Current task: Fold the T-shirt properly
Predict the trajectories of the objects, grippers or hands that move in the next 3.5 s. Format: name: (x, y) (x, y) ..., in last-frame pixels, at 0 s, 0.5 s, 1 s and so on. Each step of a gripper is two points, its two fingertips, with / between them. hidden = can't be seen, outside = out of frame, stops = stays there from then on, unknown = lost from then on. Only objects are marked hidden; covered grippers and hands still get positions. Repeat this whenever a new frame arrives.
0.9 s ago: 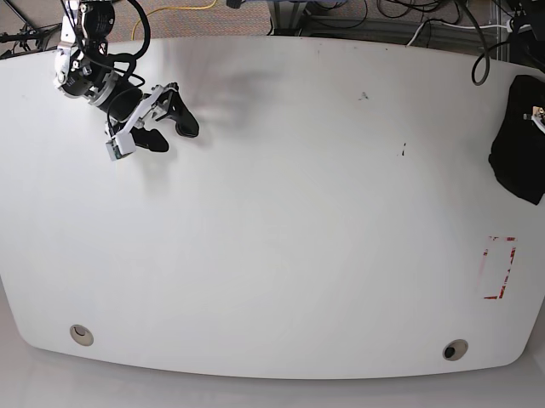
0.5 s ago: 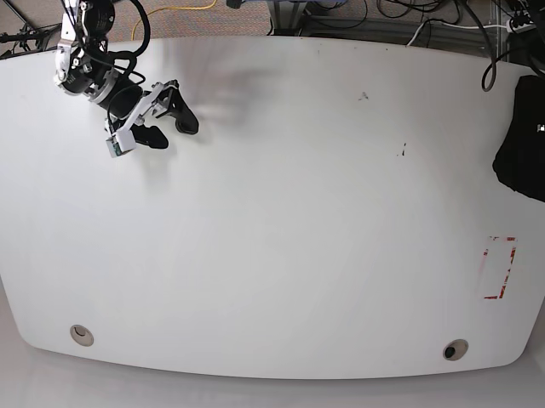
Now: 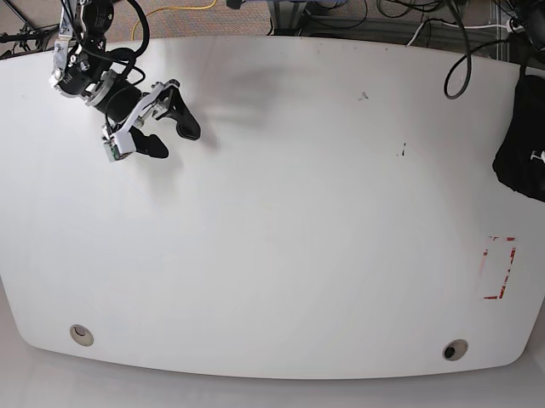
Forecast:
robot's left gripper: outside (505, 223)/(470, 218) (410, 148)/(375, 140) (364, 10)/outside outside outside outside (406, 3)/outside
robot's right gripper: (194, 143)/(167, 158) (159, 164)/(126, 172) (143, 106)/(114, 109) (166, 19)/(140, 19) outside outside outside outside

